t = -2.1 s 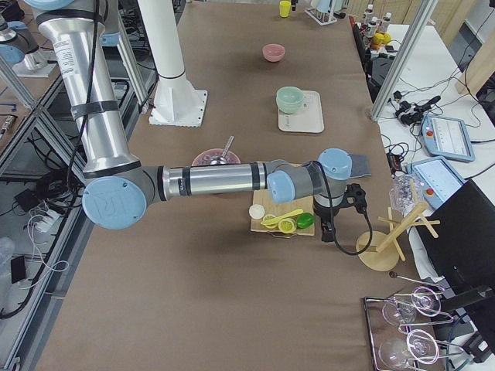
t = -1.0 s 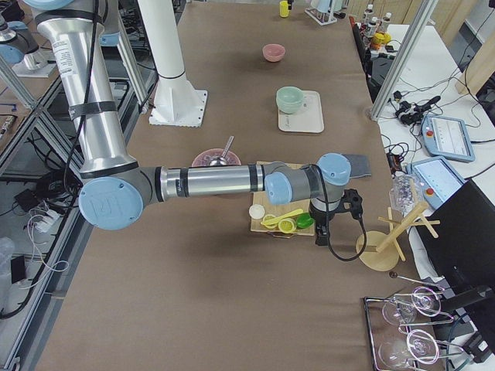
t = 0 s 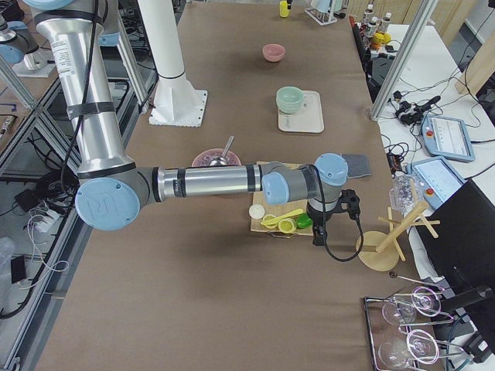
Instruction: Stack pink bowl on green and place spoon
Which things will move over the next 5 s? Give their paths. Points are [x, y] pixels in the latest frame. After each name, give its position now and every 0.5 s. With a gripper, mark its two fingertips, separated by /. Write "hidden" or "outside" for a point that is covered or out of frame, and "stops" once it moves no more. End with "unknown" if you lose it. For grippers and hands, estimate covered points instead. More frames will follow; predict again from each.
small pink bowl: [273, 53] [273, 53] [273, 53] [273, 53] [273, 53] [273, 53] [272, 54] [277, 58] [289, 64] [291, 71] [291, 78]
robot's left gripper: [287, 3]/[285, 10] [286, 3]/[284, 10] [286, 3]/[285, 10] [288, 16]/[286, 22] [282, 36]/[281, 44] [275, 42]/[273, 49] [272, 48]/[271, 50] [275, 51]/[275, 52] [288, 57]/[288, 58] [291, 71]/[291, 72] [292, 77]/[292, 78]
robot's right gripper: [312, 219]/[316, 243] [311, 217]/[315, 241] [310, 209]/[313, 232] [306, 190]/[308, 212] [301, 178]/[303, 198] [299, 174]/[300, 193] [299, 174]/[301, 193] [299, 171]/[300, 189] [290, 165]/[289, 182] [285, 164]/[283, 180] [289, 163]/[287, 177]

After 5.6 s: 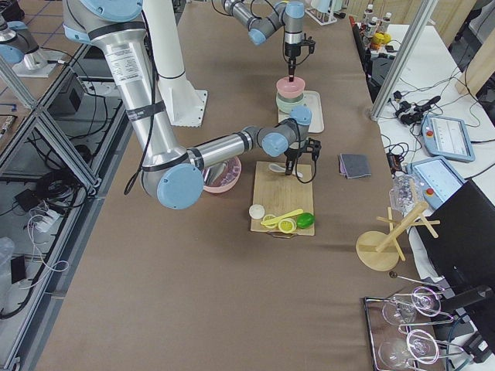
white spoon: [283, 169] [291, 158] [296, 140] [296, 113] [296, 86] [295, 89] [295, 95] [294, 100] stops
robot's left gripper: [288, 82]/[288, 83] [295, 83]/[294, 88] [296, 55]/[295, 58] [291, 32]/[288, 35] [288, 28]/[285, 31] [288, 29]/[286, 33] [289, 28]/[286, 31] [291, 16]/[288, 20] outside/[284, 5] outside/[275, 4] outside/[278, 4]
robot's right gripper: [289, 167]/[288, 176] [292, 166]/[292, 167] [305, 140]/[304, 142] [304, 102]/[303, 103] [301, 87]/[300, 88] [304, 97]/[300, 107] [319, 119]/[313, 136] [330, 157]/[327, 179] [327, 202]/[329, 227] [317, 221]/[325, 246] [315, 222]/[323, 248]

